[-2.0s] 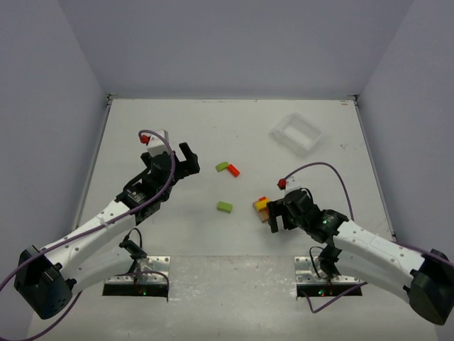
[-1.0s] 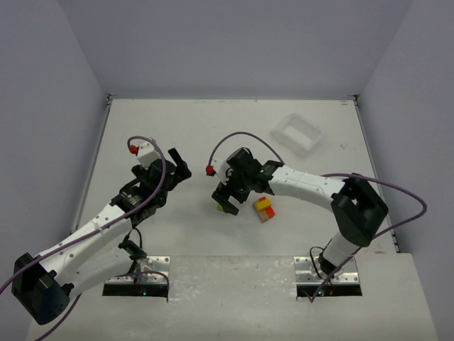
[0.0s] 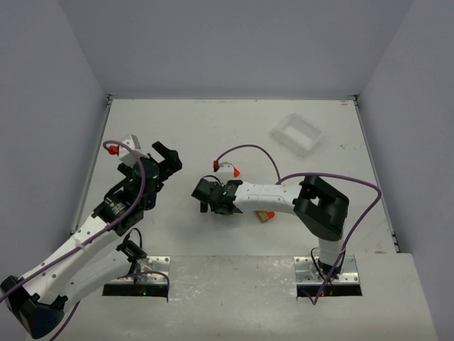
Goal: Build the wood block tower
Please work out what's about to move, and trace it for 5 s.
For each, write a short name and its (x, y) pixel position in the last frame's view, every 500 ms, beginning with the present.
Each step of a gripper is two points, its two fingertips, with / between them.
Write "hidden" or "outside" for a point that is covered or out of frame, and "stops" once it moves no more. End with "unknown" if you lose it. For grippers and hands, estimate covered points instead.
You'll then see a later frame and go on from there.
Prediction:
robot's right gripper: (209, 204)/(233, 205) (218, 203)/(232, 205) (219, 204)/(231, 205) (241, 205)/(253, 201) (263, 212)/(274, 207) (260, 211)/(271, 207) stops

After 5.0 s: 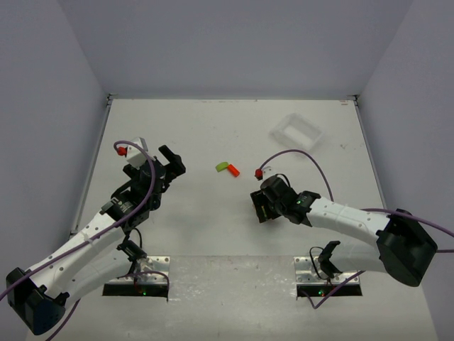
robot's left gripper: (155, 167)/(178, 157) (155, 167)/(178, 157) (155, 167)/(178, 157) (154, 167)/(178, 157) (154, 167)/(178, 157) (154, 167)/(178, 156) (154, 167)/(178, 157) (156, 169)/(180, 159) (158, 168)/(181, 159) (160, 169)/(184, 160) (171, 168)/(195, 161)
robot's right gripper: (257, 213)/(273, 207) (258, 217)/(281, 210) (268, 217)/(292, 213) (271, 216)/(296, 212) (270, 214)/(294, 211) (269, 214)/(293, 210) (269, 215)/(293, 211) (264, 213)/(286, 206) (227, 174)/(247, 164) (230, 174)/(241, 170) (232, 177)/(235, 176)

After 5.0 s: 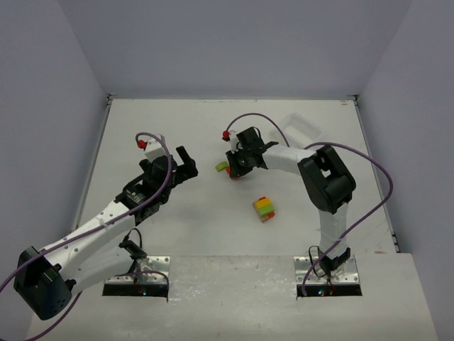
red cylinder block: (232, 173) (237, 183) (238, 186) (243, 189) (245, 190) (245, 192) (250, 192) (254, 193) (257, 196) hidden hidden
robot's left gripper: (169, 168)/(193, 161) (203, 167)/(222, 169) (215, 177)/(230, 182) (223, 182)/(237, 187) (236, 190)/(247, 194) (241, 186)/(248, 188) (245, 188)/(247, 189) (249, 175)/(252, 177) (256, 187)/(259, 189) (268, 195)/(271, 198) (269, 193)/(272, 196)
robot's right gripper: (231, 175)/(234, 174) (237, 188)/(240, 185) (239, 192)/(240, 189) (243, 195)/(245, 193) (244, 196)/(246, 193) (245, 197)/(247, 194) (245, 198)/(247, 195) (257, 202)/(276, 195) (290, 201)/(315, 205) (301, 201)/(325, 209) (301, 201)/(325, 209)

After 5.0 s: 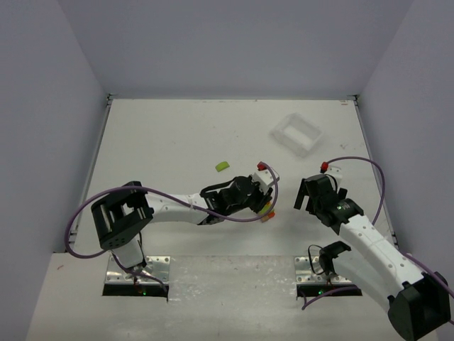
robot's left gripper: (269, 193)/(272, 196) (269, 196)/(272, 199) (269, 196)/(271, 200) (269, 198)/(271, 201) (263, 194)/(273, 208) (266, 186)/(281, 207) (231, 149)/(251, 165) (213, 150)/(230, 159) (218, 159)/(229, 166) (224, 164)/(226, 166) (219, 159)/(223, 159)

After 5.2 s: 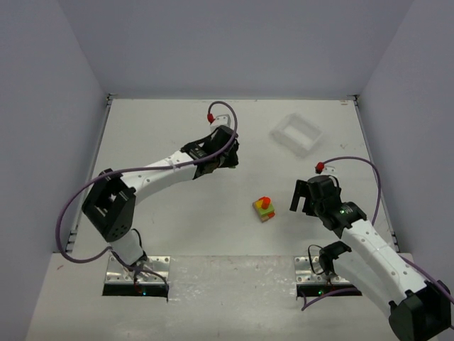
robot's left gripper: (232, 158)/(236, 158) (263, 188)/(267, 187) (258, 189)/(262, 187) (261, 192)/(265, 190) (266, 195)/(270, 193) stops

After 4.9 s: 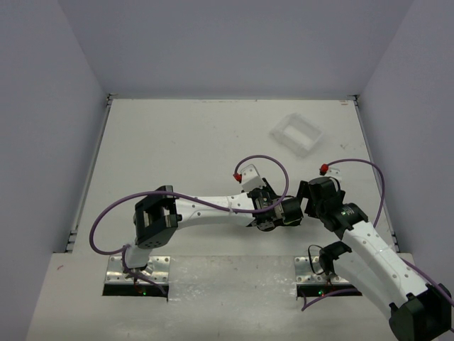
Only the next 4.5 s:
green half-round block: hidden hidden (351, 246) (351, 246) hidden hidden hidden hidden (306, 180) (270, 172)
robot's left gripper: (264, 198)/(270, 195) (254, 197)/(278, 187) (228, 163)/(253, 155) (198, 141)/(222, 135) (194, 137)/(215, 132) (188, 131)/(209, 125) (185, 132)/(207, 125) (185, 132)/(207, 125) (184, 140)/(206, 133) (218, 155)/(230, 158)
robot's right gripper: (297, 203)/(321, 210) (297, 203)/(321, 211) (311, 205)/(334, 218) (331, 219)/(347, 239) (338, 230)/(350, 253) (340, 232)/(347, 256) (344, 232)/(348, 246) (343, 229)/(345, 234) (314, 200)/(318, 202) (265, 174)/(267, 173)

